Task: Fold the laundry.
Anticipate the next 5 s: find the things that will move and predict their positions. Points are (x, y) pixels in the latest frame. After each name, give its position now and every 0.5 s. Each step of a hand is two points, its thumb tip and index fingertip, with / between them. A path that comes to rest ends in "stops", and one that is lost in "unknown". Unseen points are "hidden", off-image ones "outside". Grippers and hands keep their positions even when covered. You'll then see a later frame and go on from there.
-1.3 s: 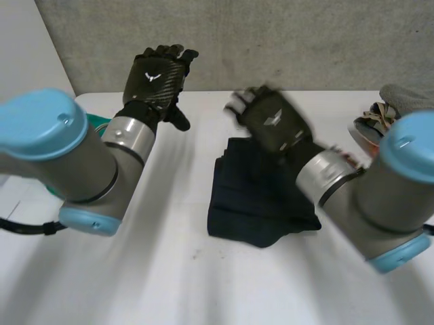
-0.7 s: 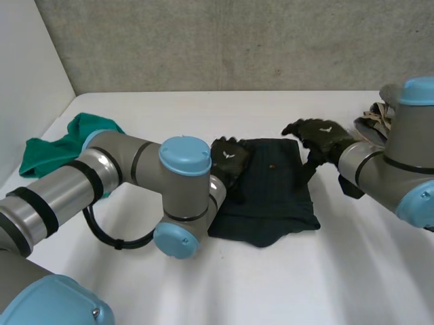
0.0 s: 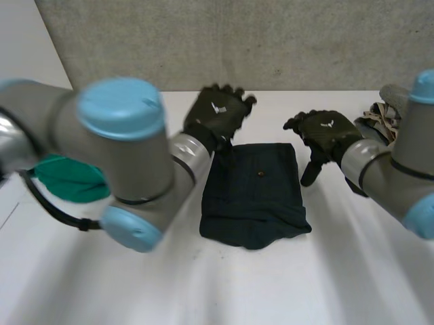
dark folded shorts: (254, 195) (263, 169) (272, 143) (302, 93) (377, 89) (420, 93) (417, 102) stops
green towel: (80, 157) (80, 157) (80, 157) (80, 157) (80, 157) (80, 157) (80, 157) (80, 157) (81, 158) (101, 163) (171, 183)
left robot hand: (229, 165)/(254, 100) (226, 173)/(258, 104) (224, 182)/(263, 108) (221, 186)/(264, 106) (222, 186)/(266, 107) (226, 188)/(271, 109) (230, 185)/(275, 102) (196, 175)/(232, 103) (112, 174)/(130, 137) (115, 155)/(126, 134) (154, 180)/(170, 147)
right robot hand: (305, 183)/(285, 127) (301, 162)/(284, 116) (296, 142)/(284, 104) (320, 81)/(309, 54) outside outside outside outside (326, 207)/(304, 144) (331, 208)/(311, 145) (334, 228)/(313, 165)

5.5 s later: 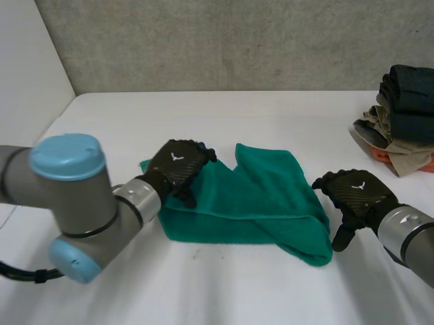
green towel: (241, 202) (239, 201) (239, 200) (218, 181) (220, 179) (209, 181) (229, 136) (229, 167) (228, 191) (223, 190) (224, 195)
left robot hand: (193, 204)/(215, 160) (203, 208)/(220, 177) (203, 194)/(214, 176) (161, 114)/(170, 87) (144, 100)/(155, 71) (140, 102)/(149, 73) (115, 99)/(125, 71) (116, 122)/(125, 96) (116, 141)/(124, 116) (114, 143)/(122, 120) (114, 154)/(121, 133)
right robot hand: (337, 248)/(314, 186) (331, 249)/(309, 188) (329, 250)/(309, 188) (316, 254)/(290, 196) (341, 251)/(326, 222) (260, 240)/(242, 190) (324, 134)/(305, 114) (323, 180)/(305, 147) (319, 215)/(303, 174) (306, 209)/(290, 175) (309, 206)/(292, 179)

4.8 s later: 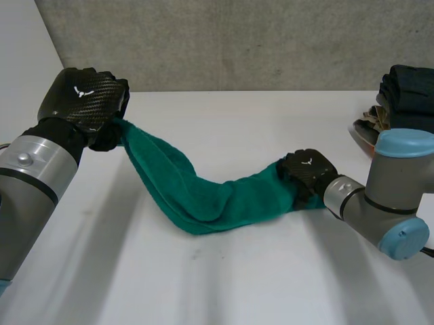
green towel: (220, 190) (231, 204) (237, 206) (230, 158) (235, 171) (236, 171) (236, 142) (237, 95) (224, 82) (230, 183) (237, 210)
left robot hand: (113, 144)/(121, 122) (114, 169)/(122, 150) (117, 184)/(125, 166) (124, 154)/(133, 135) (133, 171)/(141, 149) (117, 158)/(125, 136) (102, 114)/(109, 93) (90, 50)/(97, 27) (102, 89)/(110, 68) (94, 225)/(115, 203) (108, 217)/(129, 193)
right robot hand: (298, 206)/(282, 176) (325, 206)/(308, 183) (345, 199)/(327, 181) (333, 163)/(321, 145) (323, 203)/(310, 178) (333, 176)/(320, 153) (353, 114)/(341, 96) (372, 46)/(362, 24) (348, 76)/(339, 55) (369, 212)/(349, 192) (381, 223)/(355, 198)

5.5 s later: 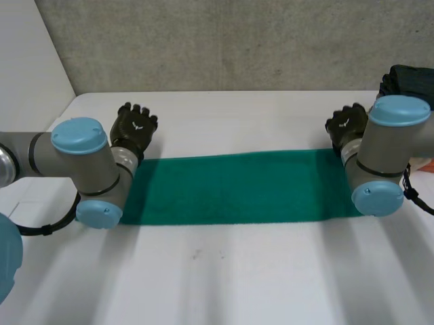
green towel: (239, 188) (241, 191) (237, 195) (233, 198) (229, 202) (228, 201) (232, 201) (231, 206) (222, 209) stops
left robot hand: (139, 160)/(155, 124) (133, 186)/(153, 129) (135, 183)/(154, 123) (137, 180)/(155, 116) (138, 177)/(155, 110) (152, 185)/(166, 129) (161, 190)/(173, 138) (156, 183)/(165, 118) (181, 204)/(188, 140) (197, 212)/(208, 149) (210, 204)/(244, 135)
right robot hand: (339, 156)/(328, 127) (355, 209)/(336, 157) (327, 206)/(304, 154) (298, 204)/(273, 151) (270, 202)/(241, 148) (284, 216)/(262, 172) (303, 221)/(286, 186) (250, 234)/(218, 184) (236, 229)/(204, 173) (256, 209)/(231, 155) (245, 230)/(220, 184)

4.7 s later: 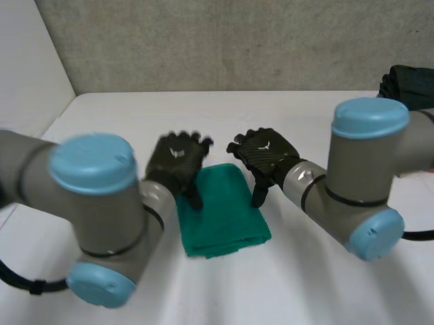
dark folded shorts: (417, 103) (417, 103) (417, 103) (417, 103) (417, 103) (417, 103) (417, 103) (417, 103) (417, 103) (417, 112) (418, 115)
green towel: (222, 211) (220, 211) (212, 194) (233, 187) (255, 181) (275, 169) (288, 134) (301, 100) (341, 51) (409, 55) (420, 83)
left robot hand: (197, 206)/(210, 142) (219, 203)/(267, 131) (212, 196)/(259, 125) (205, 192)/(250, 119) (198, 187)/(241, 114) (193, 183)/(233, 110) (192, 182)/(231, 110) (190, 181)/(228, 110) (190, 181)/(228, 110) (192, 185)/(230, 113) (192, 187)/(231, 116)
right robot hand: (256, 204)/(229, 150) (237, 248)/(214, 207) (232, 222)/(213, 193) (264, 211)/(239, 179) (296, 199)/(264, 166) (322, 182)/(287, 148) (326, 143)/(298, 111) (330, 104)/(308, 74) (334, 73)/(317, 44) outside outside

